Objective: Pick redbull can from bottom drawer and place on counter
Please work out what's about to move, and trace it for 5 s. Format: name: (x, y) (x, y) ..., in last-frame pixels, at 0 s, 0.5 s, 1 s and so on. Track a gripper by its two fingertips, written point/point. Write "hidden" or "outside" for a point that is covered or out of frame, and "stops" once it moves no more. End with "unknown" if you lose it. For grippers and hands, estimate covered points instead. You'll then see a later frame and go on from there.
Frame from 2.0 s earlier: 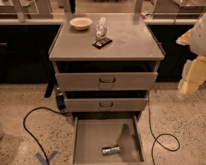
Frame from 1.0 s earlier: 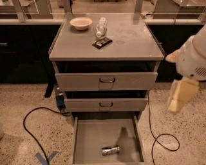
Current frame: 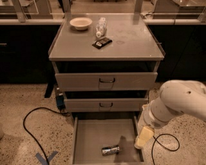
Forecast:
robot gripper: (137, 147)/(143, 107) (137, 144)/(143, 105) (130, 146)/(138, 108) (114, 156)/(123, 120) (101, 160)/(111, 129) (99, 153)/(110, 128) (100, 150)/(111, 128) (98, 151)/(109, 129) (98, 153)/(108, 130) (102, 156)/(111, 132) (107, 159)/(115, 135)

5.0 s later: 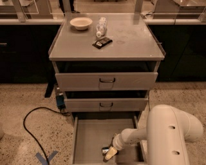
silver and blue Red Bull can: (111, 150) (111, 150) (111, 150) (111, 150) (111, 150) (111, 150) (109, 152) (109, 152) (110, 148) (115, 143) (124, 133)
robot gripper: (107, 159)/(115, 135) (107, 159)/(116, 136) (107, 159)/(116, 136) (106, 161)/(115, 138) (106, 162)/(113, 141) (105, 161)/(111, 142) (105, 157)/(108, 147) (105, 155)/(108, 149) (106, 151)/(110, 144) (111, 144)/(115, 137) (121, 135)/(124, 127)

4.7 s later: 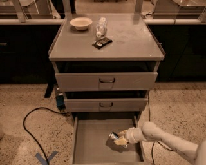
silver and blue Red Bull can: (118, 141) (127, 129) (131, 117) (132, 108) (132, 107) (137, 86) (135, 63) (128, 42) (120, 23) (117, 13) (120, 23)
robot gripper: (115, 142)/(118, 135) (124, 131)/(127, 124) (127, 120)/(130, 111) (128, 111)/(130, 101) (128, 110)/(130, 100) (133, 89)/(134, 78) (132, 67)/(132, 54) (126, 47)/(124, 33) (117, 28)/(118, 15) (114, 17)/(116, 6) (117, 27)/(118, 16)

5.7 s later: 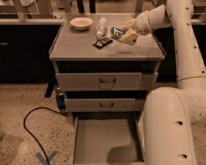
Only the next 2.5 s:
silver and blue Red Bull can: (123, 36) (123, 45) (123, 48) (123, 47) (123, 45) (123, 44)
robot gripper: (119, 40)/(121, 29) (120, 49)/(121, 38) (120, 52)/(121, 41) (120, 51)/(121, 40) (121, 54)/(122, 35) (122, 56)/(123, 31)

